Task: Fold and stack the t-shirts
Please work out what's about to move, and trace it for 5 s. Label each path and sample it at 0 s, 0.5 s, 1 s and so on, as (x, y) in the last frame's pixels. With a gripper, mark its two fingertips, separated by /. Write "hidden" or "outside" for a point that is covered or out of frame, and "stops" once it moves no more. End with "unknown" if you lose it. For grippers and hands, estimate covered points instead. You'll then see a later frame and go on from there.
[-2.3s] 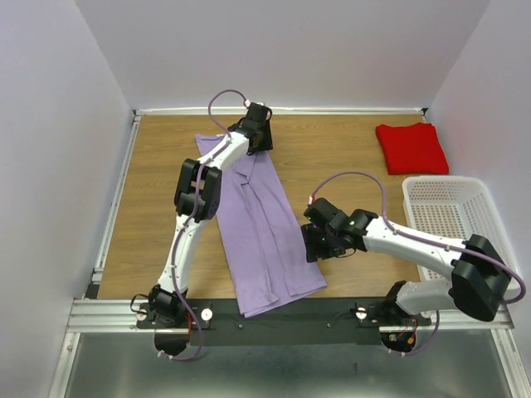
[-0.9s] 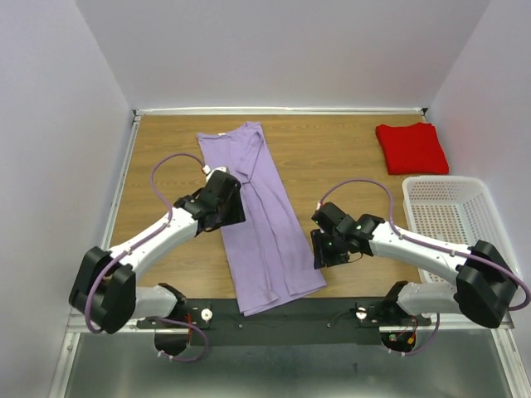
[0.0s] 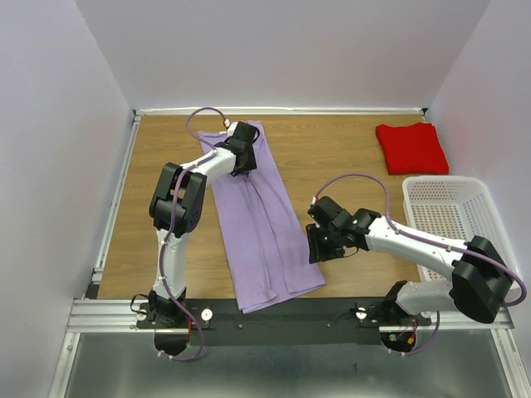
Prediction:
lavender t-shirt: (261, 218) (269, 202) (269, 202) (269, 202) (269, 202) (269, 202) (269, 202) (269, 202) (269, 203) (273, 206) (273, 192)
robot's left gripper: (235, 170)/(249, 168) (256, 154)/(268, 153) (226, 142)/(250, 138) (205, 209)/(228, 204) (214, 247)/(238, 245) (219, 260)/(243, 259) (226, 269)/(244, 269) (230, 277)/(243, 276) (235, 283)/(244, 283) (243, 286)/(243, 286) (243, 247)/(243, 247)
robot's right gripper: (310, 261)/(321, 259) (308, 256)/(319, 255) (310, 261)/(322, 260) (310, 269)/(321, 268) (313, 276)/(323, 276) (317, 276)/(317, 276) (318, 275)/(318, 275) (317, 274)/(317, 274) (318, 273)/(318, 273) (325, 280)/(325, 280) (322, 238)/(322, 238)

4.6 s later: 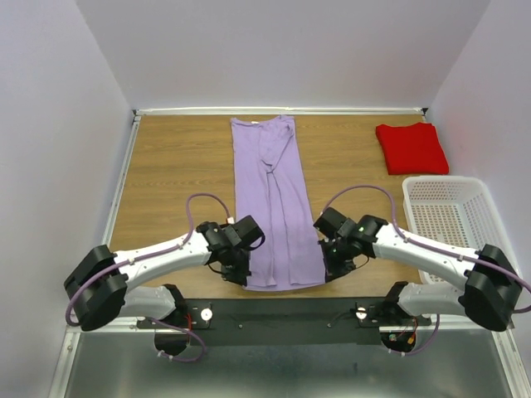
lavender t-shirt: (274, 206) (273, 190) (272, 177) (270, 174) stops
robot's left gripper: (245, 284)/(245, 284) (242, 238)/(242, 238) (242, 197)/(242, 197) (239, 180)/(239, 180) (237, 179)/(237, 179) (237, 177)/(237, 177) (226, 176)/(240, 173) (248, 194)/(253, 194) (247, 207)/(250, 207) stops
robot's right gripper: (327, 279)/(327, 279) (322, 230)/(322, 230) (318, 193)/(318, 193) (313, 175)/(313, 175) (308, 169)/(308, 169) (308, 172)/(308, 172) (302, 170)/(308, 170) (283, 172)/(288, 171) (268, 185)/(271, 185) (269, 175)/(272, 175) (266, 157)/(270, 156)

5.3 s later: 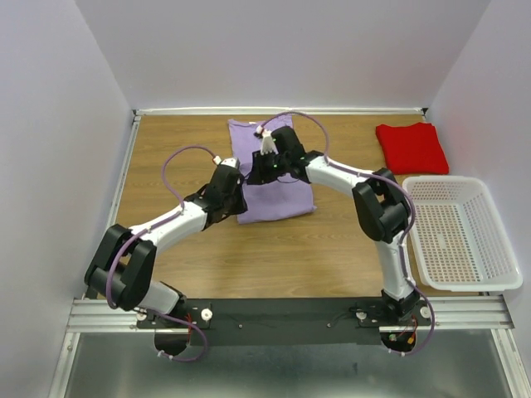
robot's left gripper: (243, 205)/(245, 205) (229, 210)/(231, 209) (226, 211)/(228, 211) (238, 180)/(239, 180) (237, 168)/(238, 168) (234, 168)/(236, 168) (245, 214)/(246, 214) (234, 219)/(235, 219) (192, 196)/(218, 188) (191, 202)/(217, 195) (216, 221)/(241, 218)
robot's right gripper: (248, 182)/(251, 181) (240, 189)/(243, 188) (245, 145)/(249, 144) (280, 158)/(284, 159) (295, 166)/(298, 167) (299, 173)/(302, 174) (303, 212)/(305, 213) (311, 209)/(314, 210) (327, 193)/(345, 196) (339, 193)/(362, 199) (338, 204)/(359, 210)

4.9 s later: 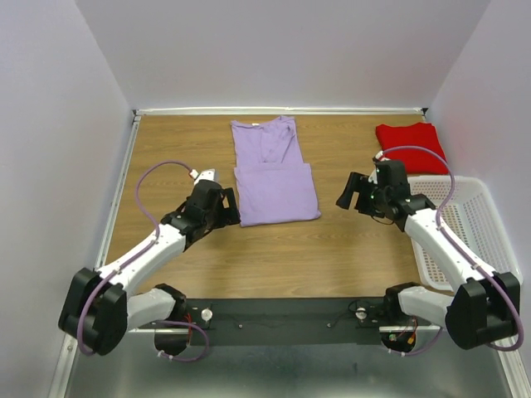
lavender t-shirt: (273, 172) (273, 172) (273, 172) (273, 172) (273, 172) (273, 172) (273, 172) (286, 200) (287, 216) (285, 212) (285, 208)
robot's left gripper: (213, 218)/(238, 214) (223, 228)/(247, 224) (230, 227)/(251, 225) (231, 221)/(248, 219) (237, 222)/(247, 221) (244, 221)/(244, 221) (244, 221)/(244, 221) (251, 244)/(251, 244) (254, 271)/(254, 271) (247, 234)/(247, 234) (241, 211)/(241, 211)
robot's right gripper: (338, 202)/(360, 208) (329, 213)/(350, 218) (315, 215)/(334, 217) (309, 213)/(324, 214) (308, 214)/(322, 214) (310, 214)/(322, 214) (313, 216)/(315, 216) (328, 242)/(328, 242) (346, 251)/(346, 251) (338, 218)/(338, 218) (328, 192)/(328, 192)

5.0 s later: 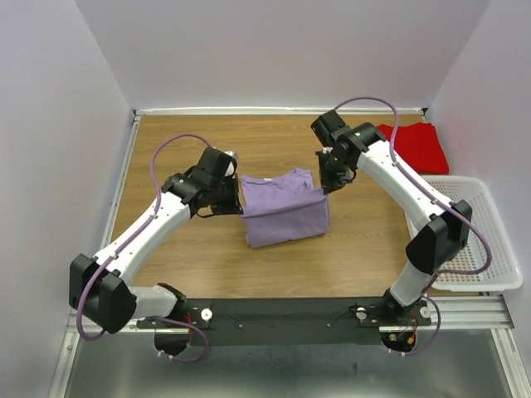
lavender t-shirt: (285, 208) (284, 203) (282, 198) (281, 195) (278, 194) (278, 192) (275, 190) stops
robot's left gripper: (241, 211)/(241, 211) (241, 186)/(241, 186) (241, 178)/(241, 178) (236, 185)/(236, 185) (220, 182)/(235, 178) (248, 175)/(254, 175) (239, 171)/(241, 171) (229, 153)/(239, 151) (232, 176)/(238, 174) (226, 161)/(235, 158) (247, 217)/(251, 217)
robot's right gripper: (328, 192)/(328, 192) (324, 178)/(324, 178) (319, 174)/(319, 174) (312, 167)/(312, 167) (304, 161)/(316, 162) (298, 163)/(308, 162) (288, 163)/(296, 163) (281, 151)/(288, 152) (273, 162)/(278, 165) (281, 164)/(287, 167) (292, 205)/(298, 208)

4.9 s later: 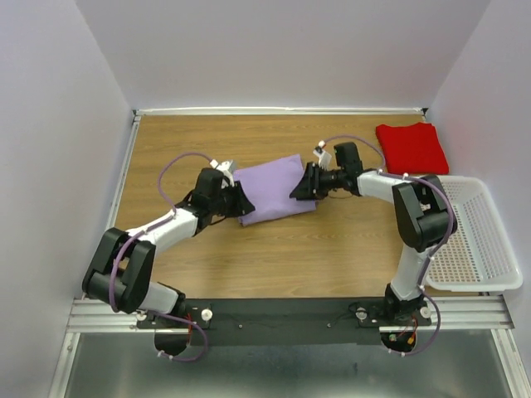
robot's left gripper: (249, 207)/(254, 207) (240, 226)/(243, 226) (208, 196)/(230, 190) (199, 202)/(223, 196) (195, 198)/(219, 193) (196, 197)/(220, 193) (205, 199)/(228, 196) (224, 197)/(245, 197) (293, 191)/(312, 200) (313, 205)/(323, 213) (311, 210)/(317, 214)
robot's right gripper: (290, 195)/(296, 197) (298, 206)/(304, 208) (254, 199)/(261, 201) (248, 208)/(255, 212) (226, 220)/(233, 222) (233, 207)/(240, 208) (292, 203)/(301, 205) (302, 203)/(314, 204) (343, 194)/(369, 199) (364, 198)/(391, 207) (357, 202)/(383, 210)

